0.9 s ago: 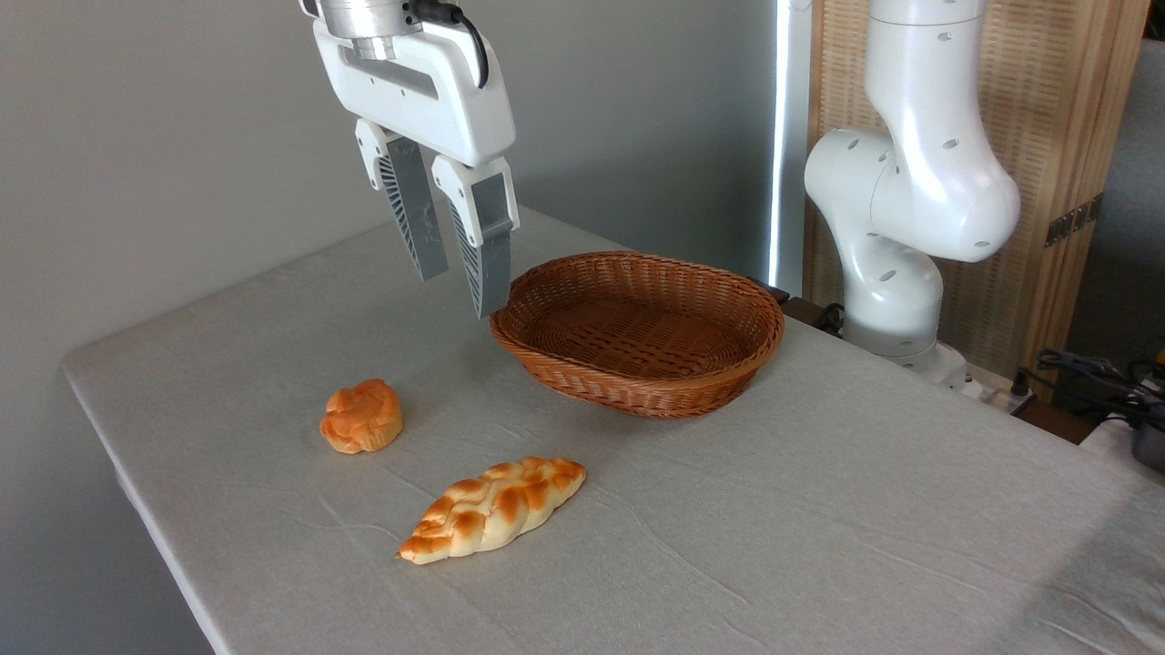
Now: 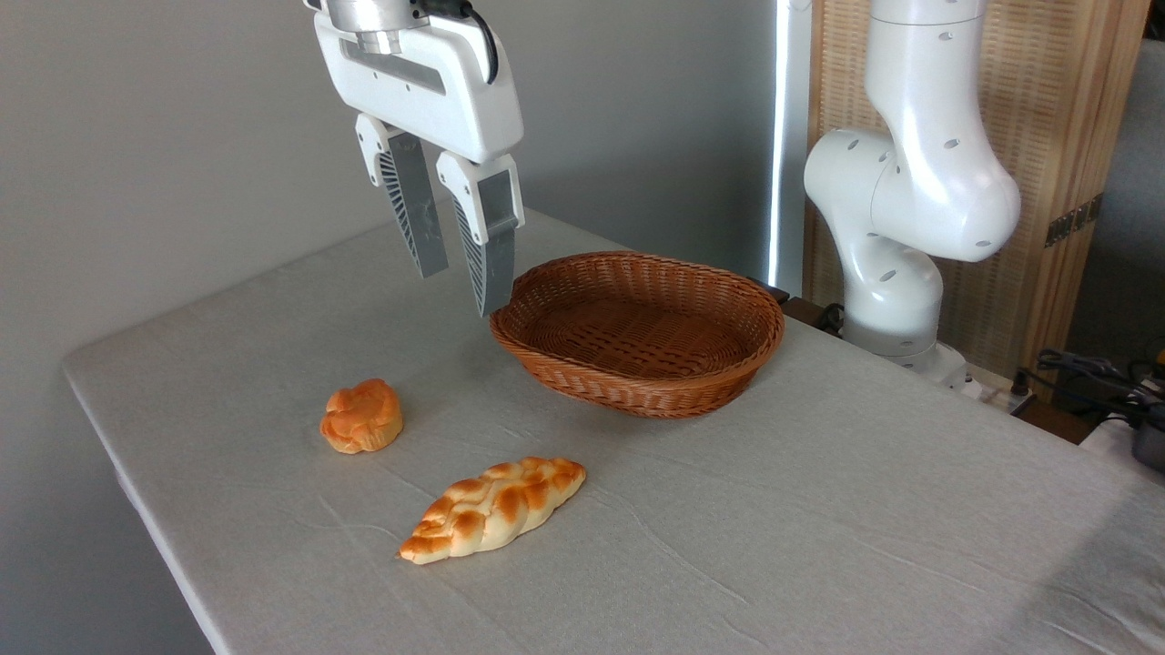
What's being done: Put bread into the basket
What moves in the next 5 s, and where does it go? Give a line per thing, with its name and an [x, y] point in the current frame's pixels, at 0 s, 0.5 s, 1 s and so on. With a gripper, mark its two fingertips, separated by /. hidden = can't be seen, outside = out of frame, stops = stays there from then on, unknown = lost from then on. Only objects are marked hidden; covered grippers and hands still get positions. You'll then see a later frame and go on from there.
small round bread roll: [362, 417] [362, 417] [362, 417] [362, 417] [357, 418] [357, 418] [357, 418] [374, 400] [431, 353] [546, 291] [613, 279]
robot gripper: [493, 313]/[433, 275] [417, 351]/[377, 307] [370, 399]/[348, 352] [386, 422]/[363, 373] [370, 433]/[352, 394] [366, 427]/[355, 404] [364, 424]/[355, 404] [381, 404]/[372, 385] [438, 356]/[429, 338] [553, 294]/[545, 278] [616, 285]/[612, 268]

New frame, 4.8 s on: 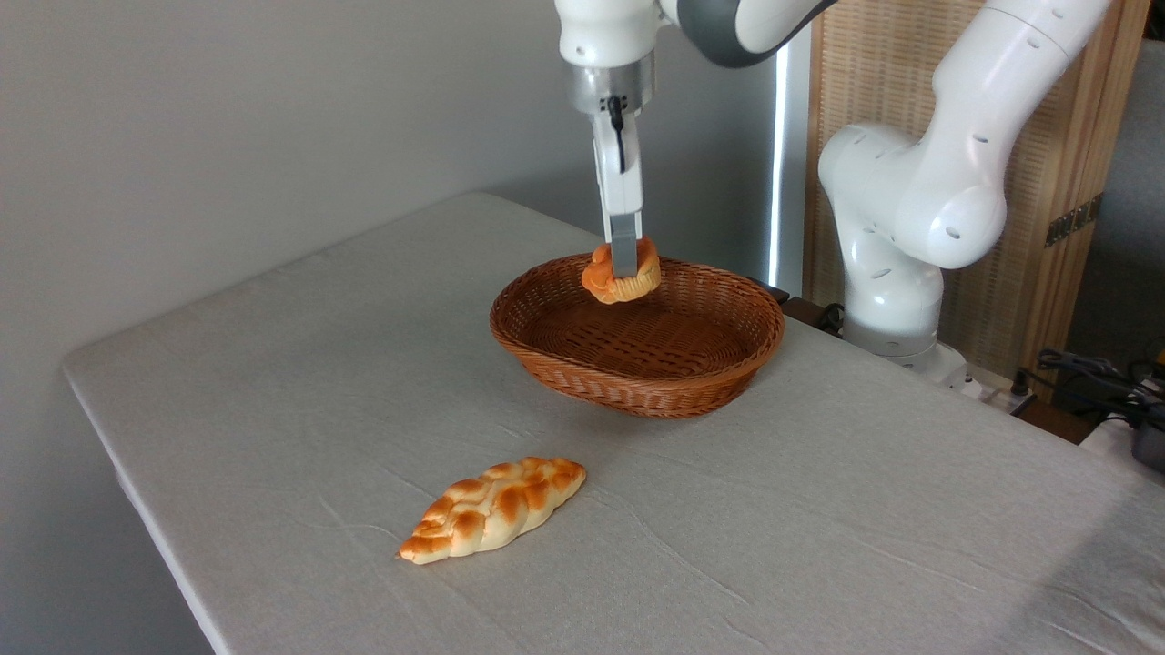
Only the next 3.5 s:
small round bread roll: [621, 271] [601, 291] [600, 307] stops
robot gripper: [624, 277]/[621, 260] [602, 299]/[599, 281] [589, 313]/[584, 282] [562, 276]/[557, 237] [498, 267]/[477, 222] [466, 290]/[429, 242] [465, 309]/[419, 264] [464, 324]/[411, 282]

